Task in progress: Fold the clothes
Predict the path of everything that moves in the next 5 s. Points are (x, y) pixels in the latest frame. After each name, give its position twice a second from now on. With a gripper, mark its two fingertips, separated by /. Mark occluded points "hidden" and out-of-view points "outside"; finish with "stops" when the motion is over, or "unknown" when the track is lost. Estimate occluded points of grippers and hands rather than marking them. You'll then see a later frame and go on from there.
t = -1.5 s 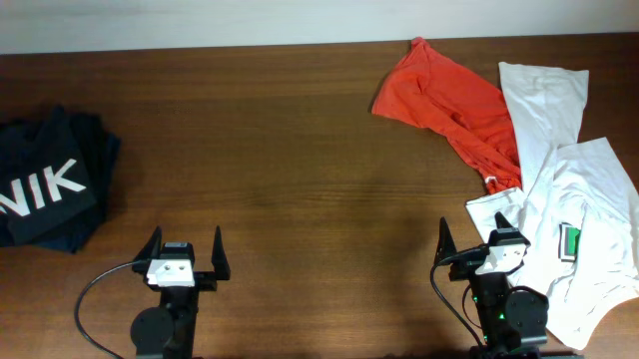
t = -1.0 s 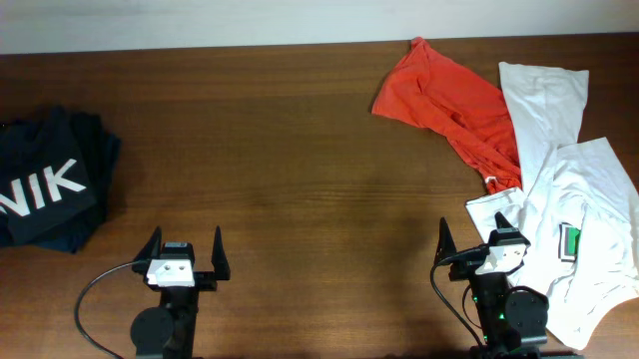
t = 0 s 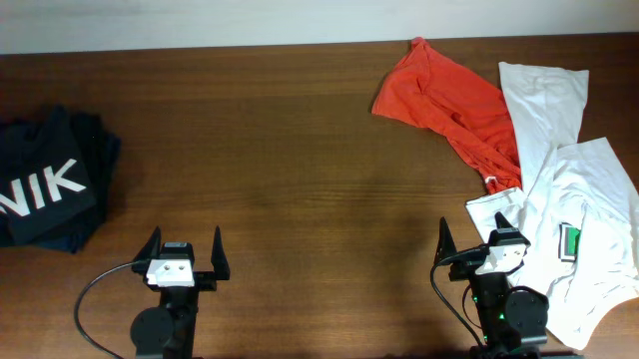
red t-shirt: (474, 140) (474, 140) (474, 140) (474, 140) (474, 140) (477, 143) (477, 143) (476, 149) (440, 158) (422, 166) (419, 168)
white t-shirt: (567, 207) (567, 207) (567, 207) (567, 207) (570, 205) (587, 189) (581, 191) (581, 191) (564, 194) stops
robot's left gripper: (158, 231)/(212, 230) (163, 229)/(215, 229) (163, 197)/(215, 194) (166, 204)/(217, 201) (166, 204)/(217, 201) (166, 204)/(217, 201) (166, 205)/(217, 202) (167, 208)/(218, 205) (167, 208)/(218, 205) (198, 208)/(243, 211) (273, 215)/(296, 216)
robot's right gripper: (443, 219)/(495, 214) (447, 223)/(498, 221) (453, 195)/(508, 196) (452, 217)/(480, 220) (495, 218)/(495, 218) outside (539, 185)/(578, 196) (503, 223)/(504, 223) (289, 211)/(289, 211) (401, 184)/(449, 179) (456, 192)/(506, 201)

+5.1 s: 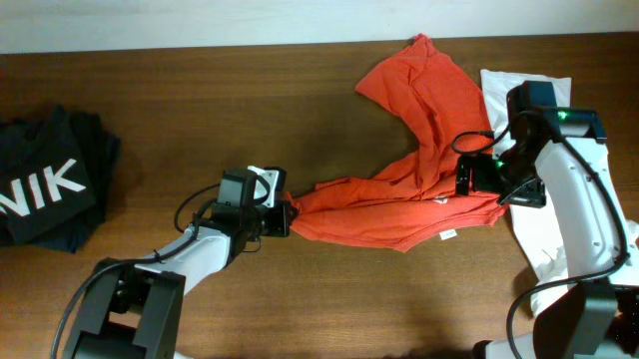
red t-shirt: (419, 168) (374, 161) (329, 154) (285, 147) (281, 149) (277, 151) (274, 154) (262, 161) (255, 166) (255, 166) (266, 150)
robot's left gripper: (291, 210)/(293, 210) (114, 85)/(133, 77) (235, 210)/(274, 196) (176, 212)/(176, 212) (197, 223)/(234, 204) (233, 242)/(247, 235) (190, 255)/(190, 255) (144, 248)/(144, 248) (143, 236)/(143, 236) (143, 235)/(143, 235) (140, 223)/(140, 223)
robot's right gripper: (458, 192)/(508, 201) (477, 193)/(491, 195) (476, 193)/(492, 195) (476, 194)/(493, 196) (468, 192)/(500, 196) (468, 192)/(500, 196) (466, 193)/(498, 198) (415, 175)/(438, 176) (400, 163)/(418, 166) (408, 172)/(415, 173) (441, 142)/(441, 142)

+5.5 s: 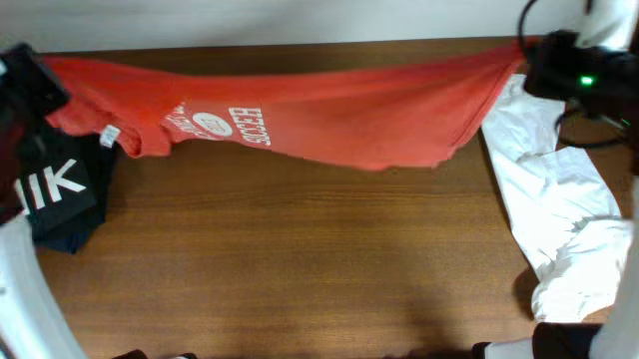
red t-shirt: (295, 112) (289, 122) (285, 61) (295, 59) (304, 120) (302, 142) (300, 145) stops
robot's left gripper: (36, 82)/(36, 82) outside outside (94, 52)/(94, 52) (178, 193)/(178, 193) (173, 237)/(173, 237) (141, 248)/(141, 248) (143, 206)/(143, 206) (160, 184)/(160, 184) (159, 178)/(159, 178) (163, 183)/(169, 179)
robot's right gripper: (533, 50)/(533, 50) (615, 3)/(616, 3) outside (546, 30)/(546, 31) (490, 179)/(490, 179) (486, 223)/(486, 223) (493, 233)/(493, 233) (470, 197)/(471, 197) (468, 184)/(468, 184) (466, 181)/(466, 181) (450, 155)/(467, 160)

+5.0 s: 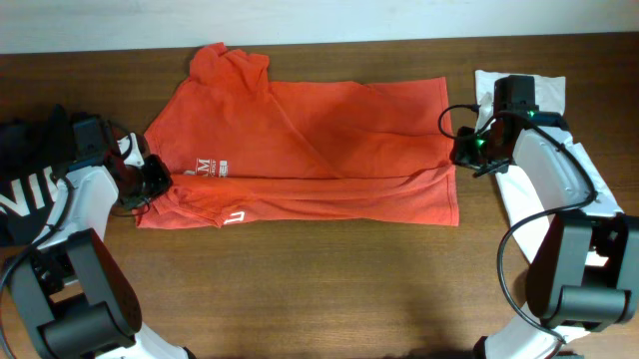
robot's left gripper: (165, 182)/(167, 180) (158, 181)/(179, 170) (202, 209)/(229, 208) (216, 213)/(220, 214) (213, 149)/(213, 149) (193, 178)/(229, 175) (187, 194)/(214, 192) (195, 193)/(195, 193) (158, 138)/(203, 130) (135, 203)/(180, 187) (147, 230)/(188, 211)
robot's right gripper: (450, 156)/(467, 160) (446, 196)/(453, 198) (442, 206)/(449, 207) (442, 206)/(449, 207) (442, 206)/(449, 207) (443, 203)/(449, 205) (446, 181)/(452, 182) (446, 182)/(452, 183) (446, 182)/(452, 184) (453, 209)/(467, 211) (438, 221)/(454, 225)

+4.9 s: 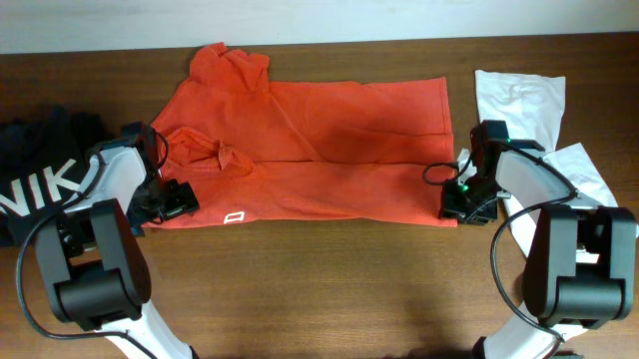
red t-shirt: (297, 149) (297, 161) (298, 174) (299, 182) (299, 187) stops
robot's left gripper: (145, 229)/(187, 210) (148, 215)/(180, 200) (161, 239)/(161, 239) (153, 271)/(153, 271) (134, 240)/(174, 221) (149, 119)/(192, 113) (164, 94)/(203, 90) (184, 103)/(214, 100) (173, 108)/(203, 103) (199, 110)/(211, 108) (199, 117)/(204, 116)
robot's right gripper: (440, 217)/(456, 220) (445, 225)/(446, 226) (455, 237)/(455, 238) (465, 261)/(466, 262) (456, 210)/(478, 215) (449, 140)/(485, 145) (449, 137)/(485, 142) (449, 137)/(485, 142) (449, 138)/(485, 143) (449, 141)/(485, 146) (446, 137)/(479, 142)

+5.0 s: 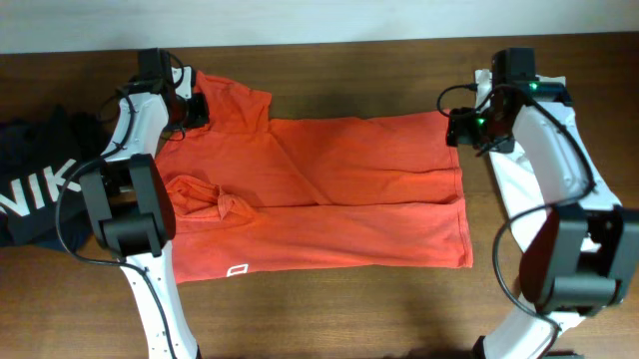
red t-shirt: (300, 189) (300, 189) (300, 189) (300, 189) (300, 189) (300, 189) (302, 201) (303, 223) (304, 230) stops
robot's left gripper: (199, 117)/(204, 116) (200, 119)/(202, 119) (201, 119)/(201, 119) (201, 120)/(201, 120) (201, 120)/(201, 120) (200, 121)/(200, 121) (169, 131)/(169, 131) (175, 184)/(175, 184) (177, 231)/(177, 231) (174, 250)/(184, 247) (187, 198)/(198, 195)
robot's right gripper: (446, 137)/(479, 142) (436, 104)/(459, 107) (445, 109)/(446, 109) (438, 102)/(456, 105) (435, 108)/(450, 110) (444, 116)/(444, 116) (465, 136)/(465, 137) (475, 171)/(475, 171) (477, 204)/(477, 204) (470, 237)/(481, 239) (461, 227)/(472, 230)

